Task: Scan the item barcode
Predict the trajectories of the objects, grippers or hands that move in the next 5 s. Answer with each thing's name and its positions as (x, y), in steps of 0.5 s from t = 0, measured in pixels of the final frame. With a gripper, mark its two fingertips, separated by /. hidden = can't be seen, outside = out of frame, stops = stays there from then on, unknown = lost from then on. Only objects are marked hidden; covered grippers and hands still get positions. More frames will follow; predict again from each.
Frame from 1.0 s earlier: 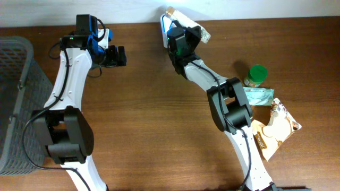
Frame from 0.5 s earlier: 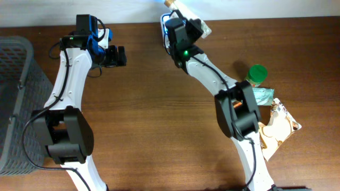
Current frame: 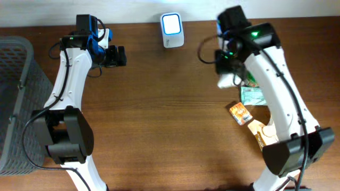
white tube with gold cap: (227, 63) (242, 104) (227, 107) (224, 107) stops
robot's left gripper: (102, 63)/(125, 59) (102, 63)/(125, 59) (102, 63)/(125, 59) (102, 63)/(125, 59) (102, 63)/(125, 59) (102, 63)/(125, 59) (102, 63)/(126, 59) (69, 67)/(98, 65) (82, 118)/(112, 119) (81, 120)/(111, 122) (81, 120)/(111, 122)
robot's right gripper: (225, 66)/(226, 66) (239, 112)/(249, 112) (249, 86)/(284, 85) (300, 117)/outside (262, 100)/(295, 103) (245, 114)/(273, 115) stops

